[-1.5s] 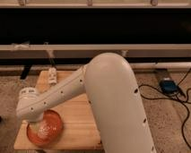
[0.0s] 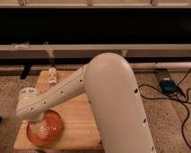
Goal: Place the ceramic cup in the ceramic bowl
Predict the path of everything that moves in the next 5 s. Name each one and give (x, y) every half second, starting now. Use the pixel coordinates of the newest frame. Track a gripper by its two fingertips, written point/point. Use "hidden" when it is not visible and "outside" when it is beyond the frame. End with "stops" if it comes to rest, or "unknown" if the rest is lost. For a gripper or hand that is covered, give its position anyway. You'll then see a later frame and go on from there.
robot's right gripper: (35, 134)/(38, 111) (35, 134)/(38, 111) (38, 131)/(41, 108) (56, 120)/(60, 99) (66, 112)/(71, 92) (66, 112)/(71, 92) (66, 112)/(70, 92) (76, 102)/(81, 84) (87, 92)/(92, 75) (99, 91)/(106, 76) (104, 90)/(112, 76)

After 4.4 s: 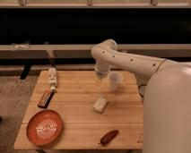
translucent white cup: (115, 81) (115, 81) (114, 81) (113, 82) (111, 83) (94, 88) (74, 95) (53, 101) (43, 111) (36, 122) (36, 127)
robot's right gripper: (97, 90)/(103, 76) (105, 90)/(112, 76) (106, 91)/(114, 78) (107, 90)/(112, 82) (107, 87)/(107, 86) (98, 85)/(99, 84) (76, 92)/(76, 90) (53, 105)/(53, 103) (36, 122)/(36, 118) (34, 137)/(35, 117) (34, 140)/(36, 114)

